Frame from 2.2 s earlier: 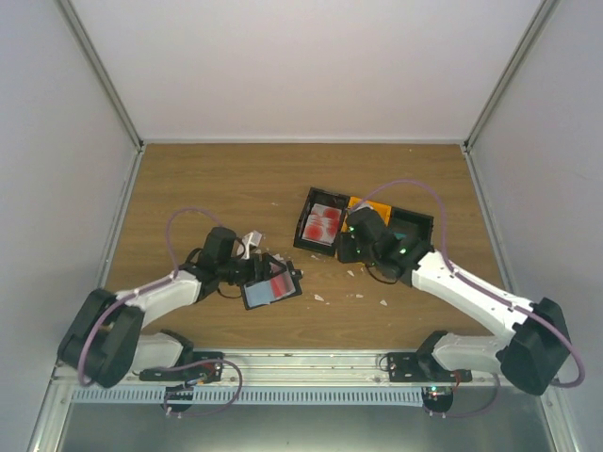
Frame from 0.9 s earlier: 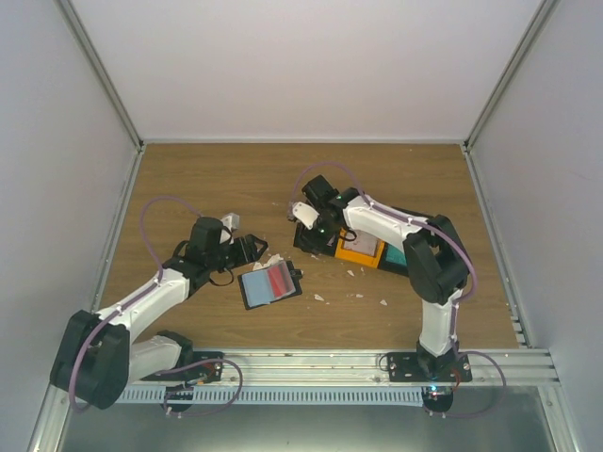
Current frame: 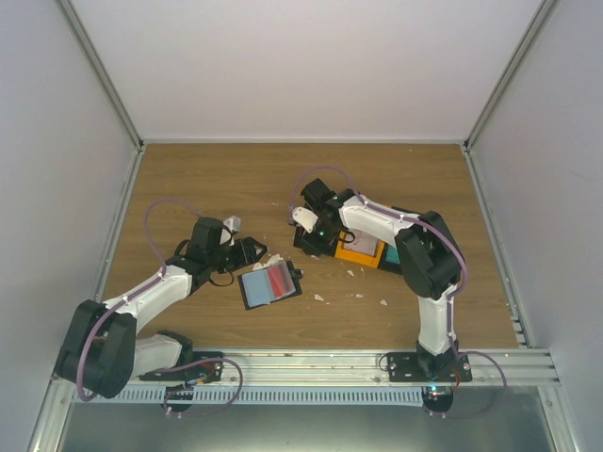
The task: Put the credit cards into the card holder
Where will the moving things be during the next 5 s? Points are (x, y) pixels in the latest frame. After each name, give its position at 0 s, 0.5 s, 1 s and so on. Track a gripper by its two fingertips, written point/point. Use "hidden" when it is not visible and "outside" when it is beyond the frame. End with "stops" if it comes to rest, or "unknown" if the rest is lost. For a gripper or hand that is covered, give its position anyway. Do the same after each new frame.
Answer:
red and white credit card: hidden hidden (320, 230) (320, 230) (321, 229) (323, 220) (313, 217) (301, 223) (293, 232) (285, 241) (280, 255)
robot's left gripper: (251, 254)/(265, 248) (251, 255)/(265, 249) (252, 257)/(266, 252) (253, 257)/(267, 252) (253, 258)/(267, 252) (253, 258)/(268, 252) (252, 240)/(269, 237) (267, 237)/(275, 242) (271, 241)/(271, 242) (271, 243)/(271, 243) (251, 254)/(264, 249)
robot's right gripper: (306, 253)/(313, 243) (307, 248)/(313, 241) (310, 244)/(313, 240) (308, 244)/(311, 240) (310, 238)/(311, 237) (317, 226)/(317, 226) (315, 199)/(315, 199) (294, 225)/(294, 225) (282, 236)/(282, 236) (287, 249)/(287, 249) (295, 252)/(295, 252)

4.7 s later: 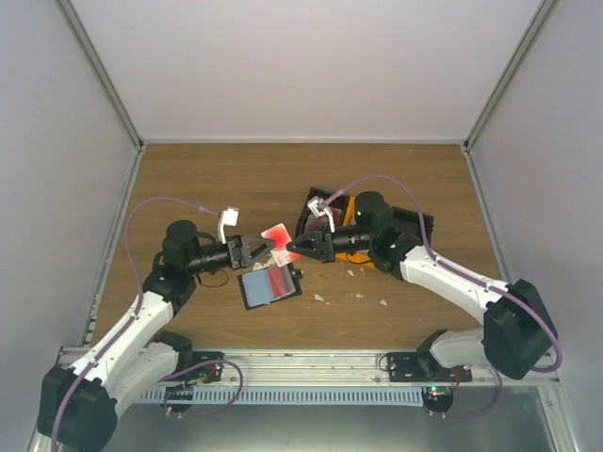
red and white credit card: (281, 245) (280, 264) (279, 278) (276, 280) (275, 281) (272, 282) (267, 284) (264, 285) stops
robot's left gripper: (266, 242)/(273, 243) (243, 271)/(258, 264) (244, 287)/(252, 282) (243, 295)/(251, 291) (245, 295)/(248, 293) (245, 295)/(248, 293) (246, 295)/(249, 294) (246, 296)/(249, 294) (246, 296)/(249, 294) (245, 295)/(250, 293) (243, 290)/(252, 285)
robot's right gripper: (288, 247)/(288, 247) (290, 271)/(290, 271) (281, 280)/(281, 280) (280, 282)/(280, 282) (279, 284)/(279, 284) (275, 285)/(275, 285) (271, 287)/(271, 287) (267, 287)/(267, 287) stops

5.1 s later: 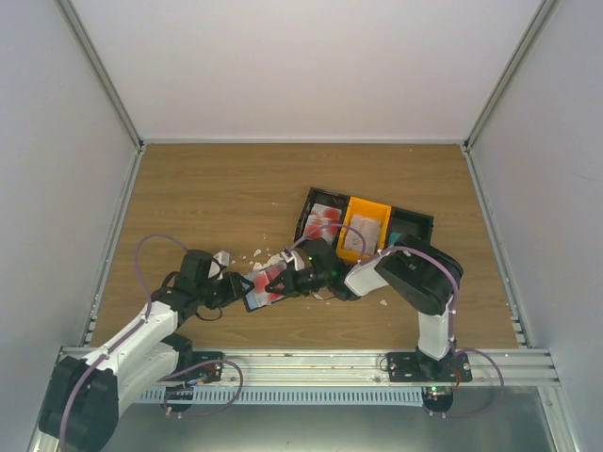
red and white credit card: (264, 287) (270, 279) (281, 268) (308, 249) (295, 262) (275, 278) (273, 281) (271, 282) (272, 282) (268, 285) (263, 287)
robot's left gripper: (244, 290)/(253, 285) (251, 292)/(260, 287) (257, 290)/(265, 285) (275, 279)/(284, 273) (270, 271)/(280, 267) (250, 288)/(259, 284) (247, 293)/(253, 290) stops
robot's right gripper: (266, 289)/(266, 289) (269, 286)/(269, 286) (283, 270)/(283, 270) (314, 251)/(314, 251) (298, 268)/(298, 268) (278, 280)/(278, 280) (275, 282)/(275, 282) (275, 283)/(275, 283) (277, 284)/(277, 284) (272, 288)/(272, 288) (267, 290)/(267, 290)

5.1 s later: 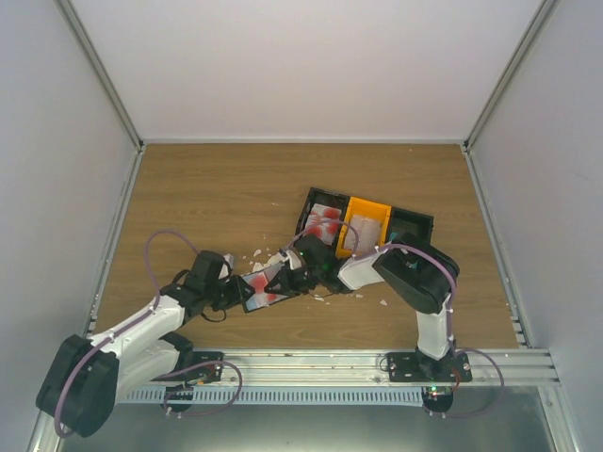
robot's left gripper: (247, 294)/(254, 290) (241, 298)/(246, 296) (244, 298)/(245, 298) (244, 298)/(246, 297) (246, 292)/(252, 290) (248, 272)/(264, 267) (248, 264)/(266, 259) (242, 255)/(262, 250) (243, 257)/(263, 251) (245, 256)/(265, 251) (255, 250)/(273, 247)
robot's right gripper: (266, 291)/(266, 291) (265, 290)/(265, 290) (263, 289)/(263, 289) (258, 290)/(262, 291) (268, 275)/(281, 274) (325, 222)/(349, 215) (312, 239)/(327, 227) (305, 246)/(313, 237) (307, 242)/(308, 241) (308, 234)/(308, 234) (308, 207)/(308, 207)

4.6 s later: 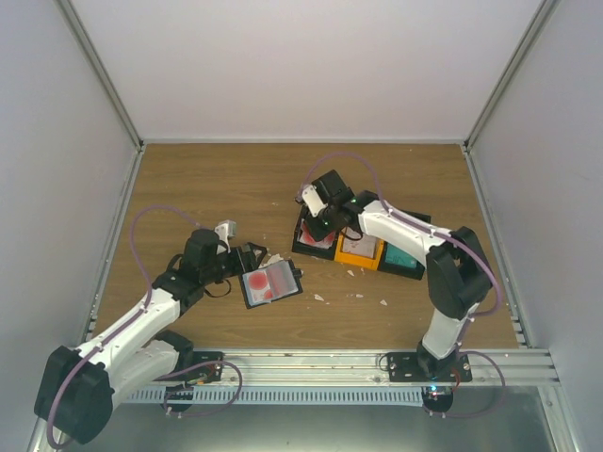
red and white credit card: (318, 235) (307, 232) (298, 233) (290, 239) (278, 255) (263, 278) (260, 283) (261, 285) (263, 286) stops
robot's left gripper: (246, 255)/(266, 250) (262, 244)/(278, 242) (281, 238)/(285, 236) (286, 243)/(287, 242) (273, 257)/(274, 257) (260, 279)/(260, 279) (259, 286)/(259, 285) stops
robot's right gripper: (308, 226)/(308, 226) (309, 209)/(309, 209) (301, 225)/(301, 225) (296, 231)/(296, 231) (301, 235)/(312, 236) (287, 269)/(303, 264) (289, 280)/(302, 274) (293, 282)/(305, 277) stops

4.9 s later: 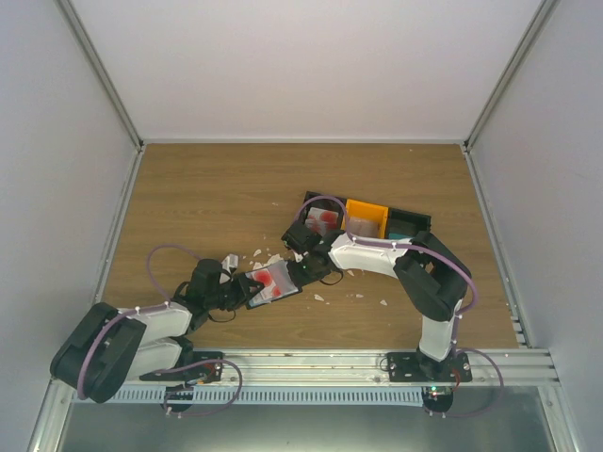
red and white credit card: (267, 283) (268, 284) (270, 284) (273, 282) (275, 282) (275, 282) (277, 281) stops
robot's left gripper: (262, 285)/(262, 285) (263, 286)/(264, 285) (264, 287)/(265, 287) (268, 286)/(271, 284) (266, 285)/(275, 279) (256, 288)/(270, 279) (262, 284)/(272, 278) (270, 286)/(279, 280) (269, 287)/(280, 281) (247, 275)/(261, 269) (238, 289)/(249, 283)
robot's right gripper: (294, 281)/(302, 278) (295, 281)/(302, 278) (296, 280)/(301, 278) (294, 281)/(298, 280) (294, 281)/(299, 279) (293, 280)/(301, 277) (288, 284)/(297, 281) (287, 286)/(296, 283) (289, 278)/(300, 275) (277, 273)/(287, 269) (266, 288)/(271, 286)

